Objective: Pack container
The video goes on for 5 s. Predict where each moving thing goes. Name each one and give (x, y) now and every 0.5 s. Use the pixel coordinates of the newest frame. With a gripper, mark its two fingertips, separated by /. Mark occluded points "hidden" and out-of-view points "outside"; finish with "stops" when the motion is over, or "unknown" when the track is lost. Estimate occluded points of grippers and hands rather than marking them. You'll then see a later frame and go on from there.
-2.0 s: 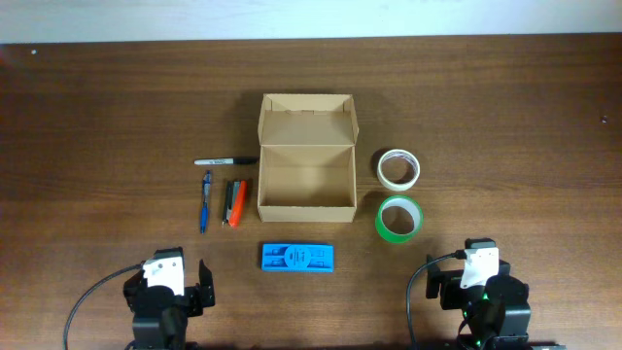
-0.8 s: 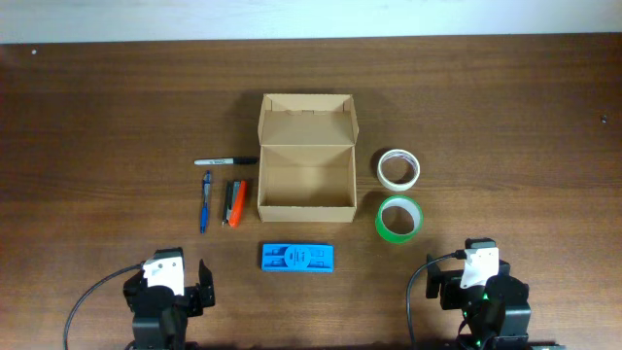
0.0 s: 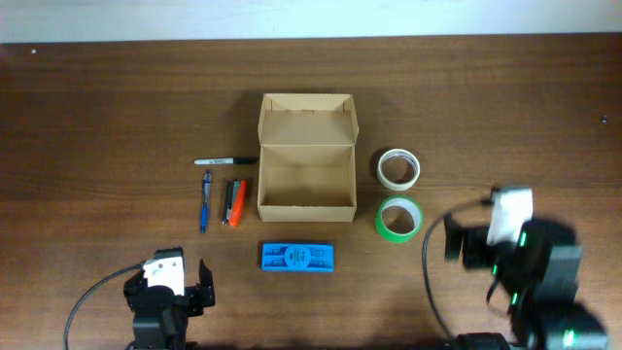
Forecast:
white masking tape roll: (398, 169) (398, 169) (398, 169) (399, 169) (401, 164) (396, 145) (339, 146) (307, 165) (304, 172) (303, 179) (303, 185)
robot's right gripper: (446, 221)/(500, 216) (431, 143)/(480, 144) (405, 148)/(446, 152) (403, 168)/(432, 172) (417, 172)/(417, 172) (433, 130)/(433, 130) (342, 137)/(342, 137) (312, 142)/(312, 141) (309, 156)/(309, 155) (310, 165)/(310, 164) (309, 168)/(310, 162)

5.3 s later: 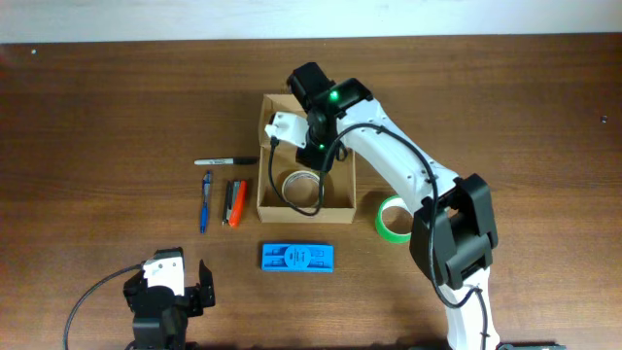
green tape roll: (398, 219) (398, 219) (398, 219) (398, 219) (400, 223) (402, 196) (379, 165) (335, 164) (319, 171) (314, 181) (310, 187)
robot's right gripper: (307, 165)/(309, 156) (357, 156)/(391, 123) (406, 158)/(451, 137) (399, 213)/(443, 204) (397, 228)/(437, 227) (419, 221)/(421, 221) (385, 147)/(386, 147) (336, 133)/(336, 132) (319, 157)/(319, 156) (314, 169)/(314, 169) (310, 184)/(316, 161)

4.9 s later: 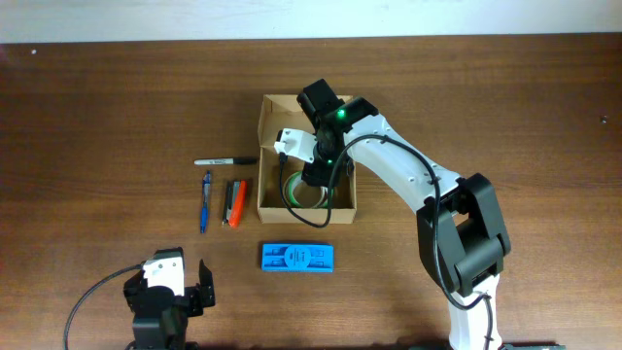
blue whiteboard eraser: (297, 258) (297, 258) (297, 258) (297, 258) (297, 258) (297, 258) (297, 257) (293, 249) (289, 202) (296, 154) (308, 138)
robot's right gripper: (310, 184)/(316, 162) (308, 158)/(316, 128) (332, 254)/(338, 219) (327, 292)/(333, 250) (302, 289)/(306, 244) (296, 283)/(300, 240) (300, 274)/(302, 246) (303, 271)/(304, 252) (285, 225)/(288, 204) (320, 129)/(327, 109) (315, 139)/(319, 120)

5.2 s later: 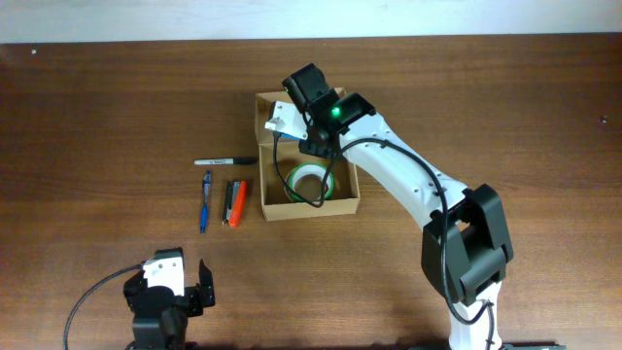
blue whiteboard eraser: (312, 132) (302, 140) (297, 156) (300, 169) (304, 168) (304, 174) stops
robot's right gripper: (313, 140)/(318, 121) (306, 145)/(309, 126) (308, 164)/(310, 144) (303, 181)/(305, 161) (303, 176)/(306, 156) (302, 193)/(307, 146) (295, 176)/(314, 124) (417, 215)/(464, 166) (439, 267)/(496, 240) (440, 251)/(497, 236) (441, 251)/(499, 236)

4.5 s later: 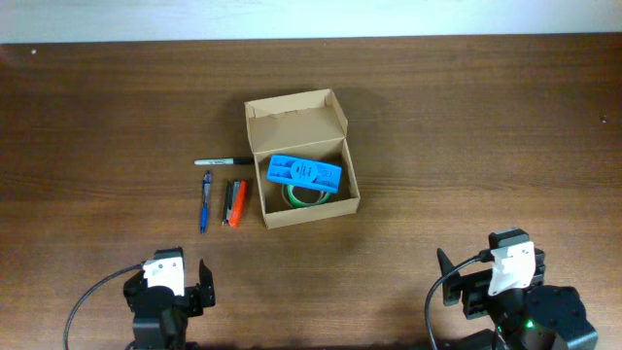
orange and black stapler: (234, 202) (234, 202) (234, 202) (234, 202) (234, 202) (235, 203) (231, 196) (224, 182) (219, 171) hidden hidden
robot's left gripper: (149, 271)/(201, 265) (149, 271)/(201, 265) (151, 255)/(203, 250) (167, 174)/(219, 176) (197, 192)/(242, 195) (213, 214)/(254, 220) (217, 209)/(242, 214) (225, 210)/(234, 211) (217, 176)/(226, 178) (276, 157)/(284, 163) (292, 187)/(298, 195)

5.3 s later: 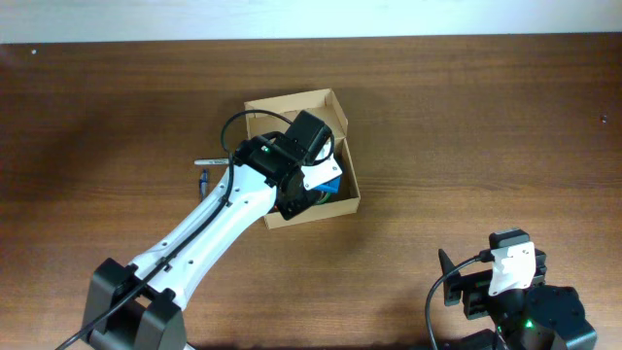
blue ballpoint pen: (205, 201) (205, 201) (205, 201) (205, 201) (205, 201) (205, 201) (205, 201) (205, 201) (207, 199) (218, 184) (240, 154)
robot's left gripper: (288, 191)/(294, 199) (284, 198)/(289, 207) (277, 194)/(287, 213) (267, 180)/(281, 203) (188, 157)/(239, 147) (184, 192)/(213, 155) (173, 196)/(210, 182) (189, 205)/(212, 199) (205, 201)/(211, 199) (209, 186)/(209, 185) (265, 149)/(266, 149)

